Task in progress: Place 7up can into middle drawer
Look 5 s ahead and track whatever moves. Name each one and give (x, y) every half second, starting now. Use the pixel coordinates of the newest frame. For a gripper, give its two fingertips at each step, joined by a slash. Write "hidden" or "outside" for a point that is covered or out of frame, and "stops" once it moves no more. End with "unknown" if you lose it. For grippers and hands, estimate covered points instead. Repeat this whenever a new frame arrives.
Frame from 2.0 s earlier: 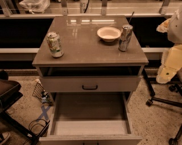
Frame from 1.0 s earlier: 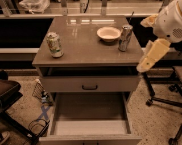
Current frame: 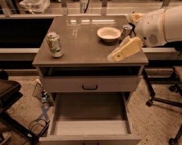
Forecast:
green and white 7up can: (55, 45) (55, 45) (55, 45) (55, 45) (55, 45) (55, 45) (55, 45) (53, 41) (51, 40) (50, 39) (51, 36)
robot gripper with yellow fingers: (109, 59)/(127, 17) (102, 56)/(120, 18) (88, 51)/(107, 18) (71, 49)/(90, 22) (60, 48)/(79, 23) (53, 47)/(70, 25) (48, 44)/(62, 29) (45, 38)/(54, 27) (43, 37)/(51, 27) (42, 36)/(50, 25) (43, 32)/(51, 21)

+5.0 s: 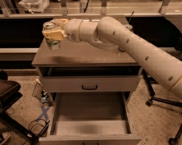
green and white 7up can: (51, 36) (62, 50) (75, 72) (78, 80) (78, 86) (78, 94) (79, 101) (78, 106) (77, 109) (76, 112) (74, 115)
robot gripper with yellow fingers: (43, 32)/(51, 21) (53, 47)/(62, 34) (65, 70)/(74, 56) (69, 79)/(77, 65) (70, 85)/(77, 72) (72, 95)/(76, 82) (75, 104)/(77, 90) (74, 109)/(76, 96) (72, 112)/(75, 99) (71, 115)/(74, 102) (70, 117)/(73, 105)

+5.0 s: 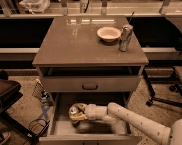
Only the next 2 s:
robot gripper with yellow fingers: (70, 117)/(73, 105) (71, 119)/(73, 107) (70, 119)/(73, 107) (70, 121)/(73, 105) (72, 128)/(77, 99)

